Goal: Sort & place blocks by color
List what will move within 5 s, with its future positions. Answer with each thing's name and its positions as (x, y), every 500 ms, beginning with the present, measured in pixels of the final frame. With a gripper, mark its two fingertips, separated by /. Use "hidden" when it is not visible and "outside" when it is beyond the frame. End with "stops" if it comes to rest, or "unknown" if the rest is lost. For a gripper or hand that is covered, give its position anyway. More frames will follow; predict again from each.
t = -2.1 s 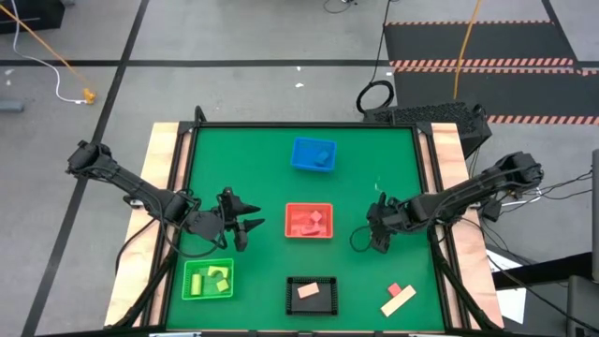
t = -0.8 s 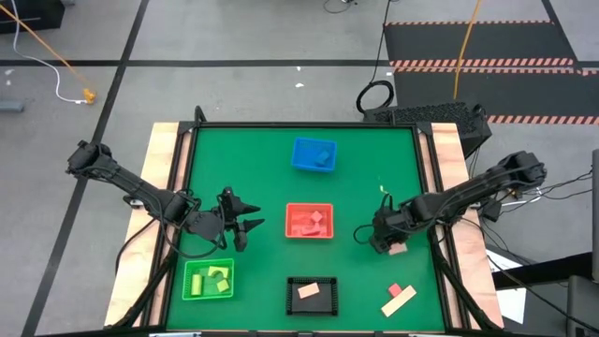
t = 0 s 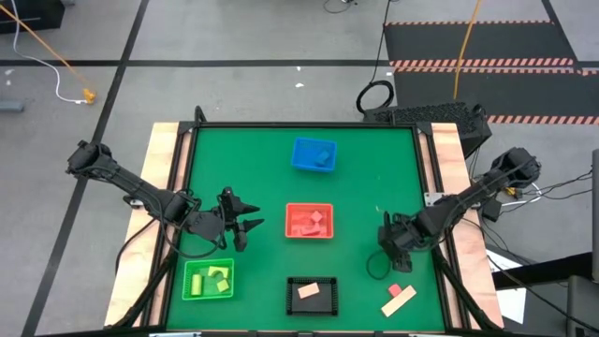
short wooden block: hidden hidden hidden hidden (334, 233) (326, 237) (319, 242) (313, 247) (313, 249) (312, 245) (309, 236)
robot's left gripper: (260, 210)/(264, 220) (261, 210)/(264, 220) (260, 210)/(264, 220) (261, 210)/(265, 220) (269, 212)/(272, 223) (292, 227)/(293, 240) (294, 249)/(293, 263) (305, 247)/(305, 262) (310, 246)/(309, 262) (312, 239)/(311, 258) (314, 221)/(316, 239)
robot's right gripper: (391, 257)/(392, 243) (393, 257)/(391, 243) (394, 254)/(393, 247) (372, 249)/(373, 243) (332, 232)/(332, 224) (324, 239)/(322, 230) (320, 244)/(318, 236) (313, 251)/(311, 242) (312, 251)/(311, 243) (311, 248)/(310, 240) (310, 242)/(308, 233)

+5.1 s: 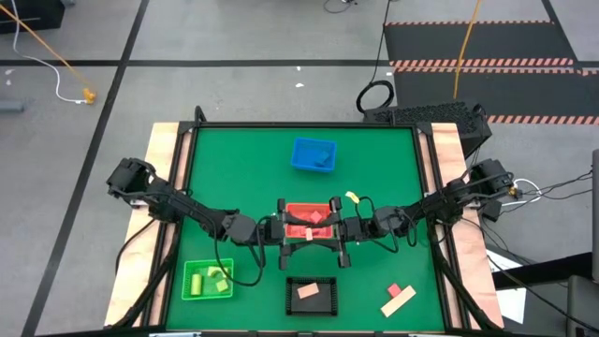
short wooden block: (309, 234) (308, 236) (305, 258) (306, 289) (307, 299) (308, 305) stops
blue block: hidden hidden hidden hidden hidden hidden hidden hidden hidden (345, 185) (338, 170)
robot's left gripper: (314, 223)/(316, 240) (313, 234)/(314, 244) (309, 258)/(308, 267) (308, 297)/(308, 304) (308, 297)/(308, 307) (309, 295)/(310, 307) (312, 294)/(311, 305) (314, 291)/(312, 303) (318, 281)/(316, 292) (311, 244)/(310, 257) (308, 221)/(310, 234)
robot's right gripper: (310, 242)/(308, 233) (308, 242)/(307, 230) (327, 240)/(326, 222) (353, 240)/(361, 227) (379, 234)/(390, 223) (397, 230)/(411, 221) (396, 233)/(411, 228) (396, 232)/(408, 226) (397, 233)/(404, 229) (351, 210)/(355, 205) (333, 169)/(336, 164)

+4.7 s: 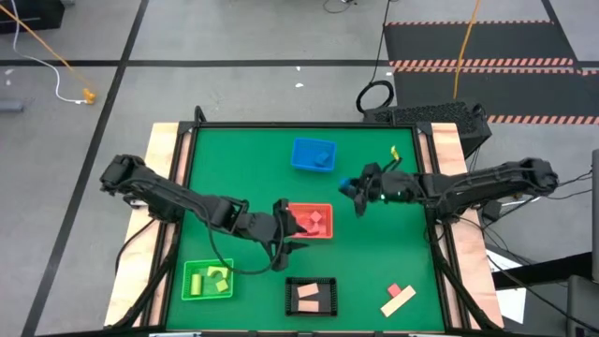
blue block: (345, 185) (333, 160) (329, 158) (325, 156) (322, 158) stops
robot's left gripper: (308, 233)/(308, 246) (309, 212)/(311, 224) (310, 206)/(313, 218) (311, 206)/(313, 218) (310, 206)/(313, 218) (307, 211)/(308, 223) (307, 212)/(308, 224) (303, 213)/(306, 225) (303, 222)/(305, 234) (301, 230)/(304, 242) (298, 235)/(302, 247)
robot's right gripper: (340, 190)/(343, 184) (328, 162)/(332, 158) (324, 157)/(328, 154) (318, 157)/(324, 152) (317, 158)/(324, 149) (343, 220)/(346, 209) (377, 281)/(376, 267) (382, 304)/(377, 289) (399, 320)/(389, 303) (403, 305)/(395, 288) (403, 312)/(393, 295)

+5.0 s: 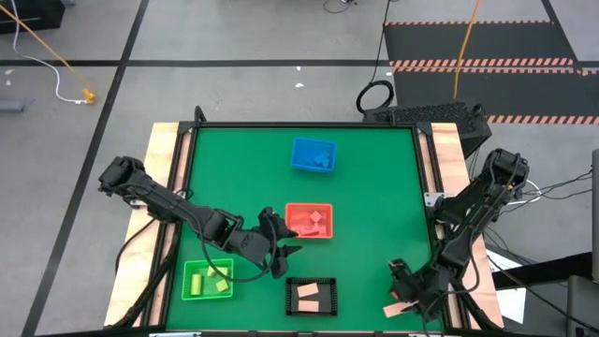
long wooden block: (402, 306) (402, 307) (402, 303) (394, 294) (376, 275) (355, 259) (340, 252) (333, 244) stops
robot's left gripper: (298, 235)/(302, 247) (298, 237)/(301, 249) (296, 243)/(299, 255) (296, 241)/(299, 254) (300, 242)/(302, 255) (317, 249)/(317, 263) (323, 247)/(323, 262) (326, 231)/(328, 246) (327, 228)/(329, 243) (324, 235)/(325, 246) (330, 240)/(329, 258)
robot's right gripper: (403, 312)/(393, 295) (395, 320)/(384, 303) (395, 314)/(388, 303) (394, 314)/(390, 307) (372, 285)/(369, 276) (354, 263)/(351, 254) (339, 255)/(335, 245) (336, 248)/(332, 239) stops

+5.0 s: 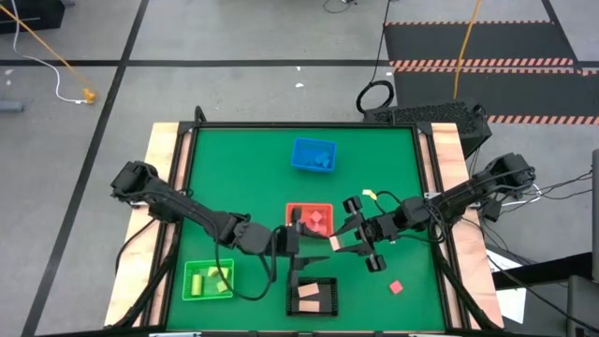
long wooden block: (335, 242) (331, 234) (320, 234) (318, 247) (315, 260) (311, 277) (310, 295) (314, 300) stops
red cube: (396, 287) (396, 287) (396, 287) (396, 287) (396, 287) hidden (396, 287) (396, 287) hidden hidden (363, 271)
robot's left gripper: (330, 240)/(329, 258) (332, 222)/(334, 248) (334, 215)/(337, 238) (332, 231)/(333, 241) (324, 256)/(325, 265) (318, 285)/(319, 293) (310, 294)/(312, 306) (311, 293)/(314, 310) (314, 294)/(316, 307) (316, 291)/(318, 302) (321, 279)/(324, 291)
robot's right gripper: (337, 246)/(334, 236) (334, 238)/(332, 228) (321, 237)/(319, 228) (320, 236)/(316, 223) (350, 254)/(346, 238) (373, 280)/(377, 268) (389, 295)/(390, 281) (400, 298)/(397, 281) (398, 295)/(393, 279) (396, 292)/(394, 282) (377, 284)/(376, 277)

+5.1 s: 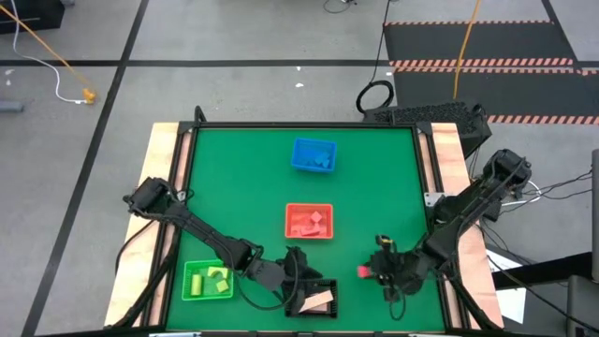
red cube: (363, 271) (339, 246) (315, 221) (309, 217) stops
robot's left gripper: (322, 278)/(324, 290) (307, 265)/(308, 280) (302, 256)/(305, 270) (303, 254)/(305, 268) (303, 254)/(305, 269) (302, 257)/(304, 272) (281, 231)/(284, 246) (233, 182)/(240, 194) (234, 192)/(239, 202) (249, 214)/(248, 226) (246, 214)/(246, 225)
robot's right gripper: (367, 279)/(366, 272) (321, 226)/(322, 219) (305, 217)/(307, 210) (304, 221)/(306, 214) (305, 223)/(308, 211) (313, 224)/(315, 211) (329, 215)/(331, 201) (341, 215)/(342, 202) (345, 215)/(345, 203) (345, 216)/(346, 203) (355, 226)/(353, 212)

